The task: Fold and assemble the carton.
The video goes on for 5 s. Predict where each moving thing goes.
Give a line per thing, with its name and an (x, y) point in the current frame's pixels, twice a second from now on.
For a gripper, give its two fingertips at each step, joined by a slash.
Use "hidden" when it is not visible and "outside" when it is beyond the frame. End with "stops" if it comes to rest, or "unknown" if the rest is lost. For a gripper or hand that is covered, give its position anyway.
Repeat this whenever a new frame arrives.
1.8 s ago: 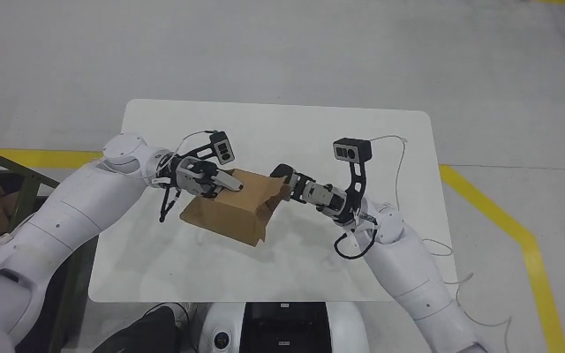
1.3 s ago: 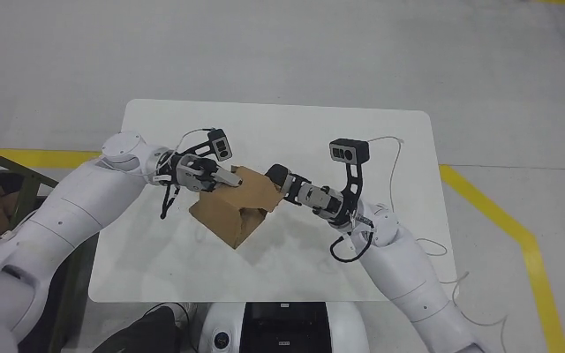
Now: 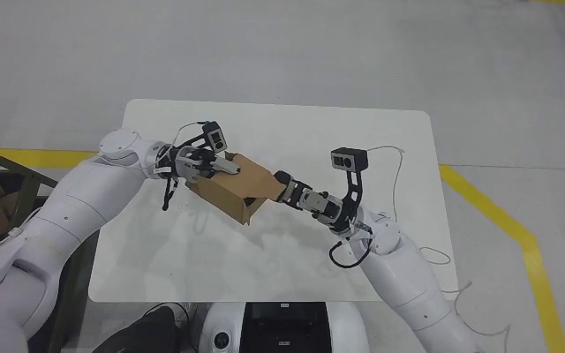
brown cardboard carton: (232, 185) (232, 174) (232, 164) (232, 160) (231, 160) (231, 161) (231, 163) stops
robot's left gripper: (240, 172)/(240, 172) (239, 167)/(239, 167) (236, 151)/(236, 150) (236, 145)/(236, 145) (234, 146)/(234, 146) (235, 147)/(235, 146) (235, 151)/(235, 151) (235, 148)/(235, 148) (234, 148)/(234, 148) (235, 151)/(235, 151) (237, 156)/(237, 156)
robot's right gripper: (309, 199)/(268, 181) (302, 194)/(262, 178) (312, 201)/(264, 184) (293, 198)/(256, 184) (303, 190)/(263, 177) (304, 185)/(261, 176) (310, 174)/(269, 169) (315, 177)/(265, 171) (301, 177)/(262, 173) (306, 172)/(264, 168) (310, 165)/(264, 170)

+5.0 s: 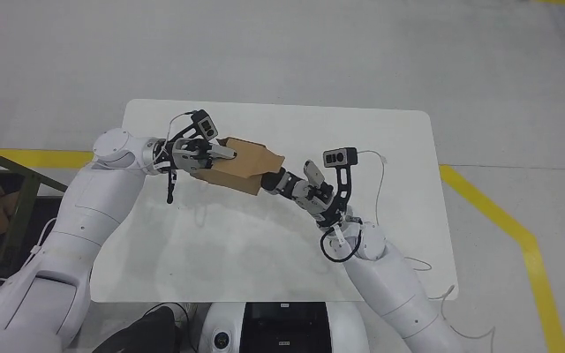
brown cardboard carton: (234, 165) (236, 168) (236, 174) (236, 177) (235, 175) (233, 175) (233, 175) (235, 178) stops
robot's left gripper: (237, 156)/(237, 156) (239, 159)/(239, 159) (241, 166)/(241, 165) (240, 167)/(240, 167) (239, 165)/(239, 165) (237, 164)/(237, 164) (238, 164)/(238, 164) (240, 168)/(240, 167) stops
robot's right gripper: (310, 165)/(264, 170) (309, 162)/(259, 174) (305, 164)/(255, 178) (304, 163)/(256, 176) (307, 187)/(269, 182) (304, 213)/(291, 177) (294, 214)/(296, 170) (286, 191)/(290, 148) (278, 187)/(287, 143) (270, 199)/(279, 156) (269, 191)/(277, 149)

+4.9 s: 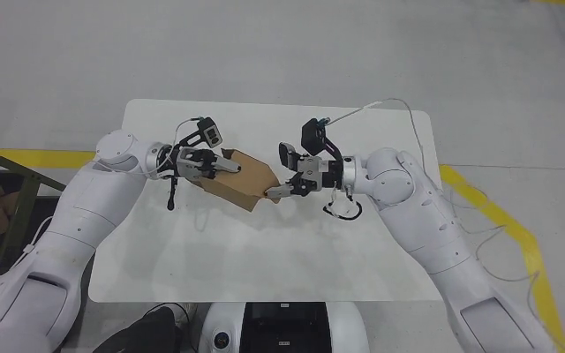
robot's right gripper: (267, 196)/(274, 154) (270, 191)/(280, 152) (269, 185)/(279, 149) (259, 188)/(267, 153) (260, 180)/(266, 145) (271, 190)/(271, 151) (269, 182)/(270, 164) (267, 183)/(268, 169) (265, 188)/(267, 175) (258, 187)/(259, 181) (257, 188)/(259, 179)

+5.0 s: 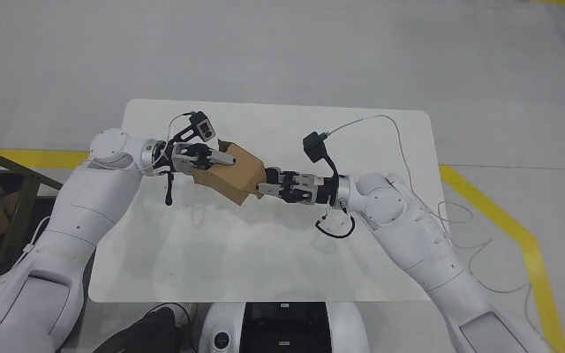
robot's right gripper: (257, 188)/(259, 179) (256, 188)/(261, 176) (262, 186)/(269, 173) (261, 188)/(272, 168) (259, 187)/(271, 162) (255, 188)/(270, 158) (251, 189)/(266, 157) (248, 190)/(263, 158) (247, 187)/(263, 154) (247, 187)/(264, 151) (265, 194)/(284, 151)

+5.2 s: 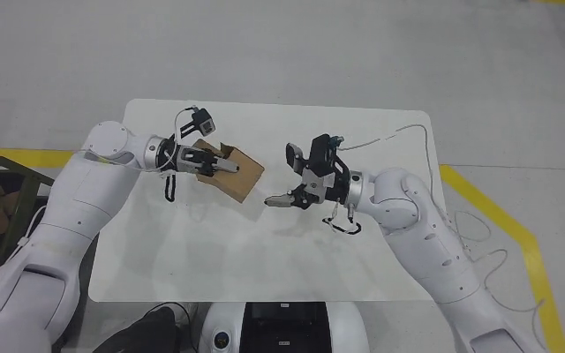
brown cardboard carton: (230, 172) (232, 179) (242, 186) (257, 193) (262, 197) (262, 197) (262, 197) (262, 197) (262, 197) (262, 197) (261, 185)
robot's left gripper: (239, 170)/(239, 169) (245, 194)/(246, 194) (257, 205)/(258, 206) (265, 201)/(270, 221) (264, 177)/(280, 224) (255, 147)/(257, 197) (218, 124)/(230, 180) (203, 128)/(217, 186) stops
robot's right gripper: (266, 205)/(281, 153) (284, 224)/(294, 164) (300, 228)/(313, 168) (304, 238)/(317, 177) (311, 235)/(325, 174) (311, 233)/(326, 172) (296, 225)/(304, 169) (279, 207)/(286, 159) (269, 195)/(275, 150) (254, 189)/(257, 165) (258, 183)/(259, 180)

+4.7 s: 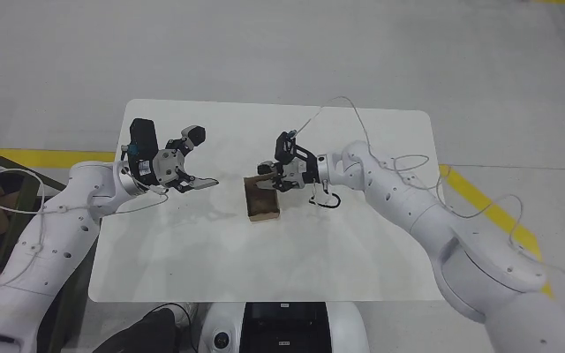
brown cardboard carton: (262, 198) (260, 177) (259, 154) (271, 146) (276, 147) (282, 154) (285, 161) (279, 170) (276, 174) stops
robot's left gripper: (203, 129)/(217, 186) (203, 129)/(217, 186) (203, 129)/(217, 186) (203, 129)/(217, 186) (203, 129)/(217, 186) (218, 144)/(230, 207) (233, 162)/(239, 223) (242, 154)/(250, 213) (252, 151)/(259, 211) (256, 154)/(262, 206) (258, 162)/(262, 202)
robot's right gripper: (255, 186)/(257, 173) (260, 173)/(260, 173) (270, 130)/(270, 130) (292, 131)/(292, 130) (292, 130)/(293, 130) (318, 131)/(318, 131) (307, 154)/(307, 154) (302, 166)/(302, 166) (301, 170)/(301, 170) (297, 171)/(297, 171) (301, 170)/(298, 175)

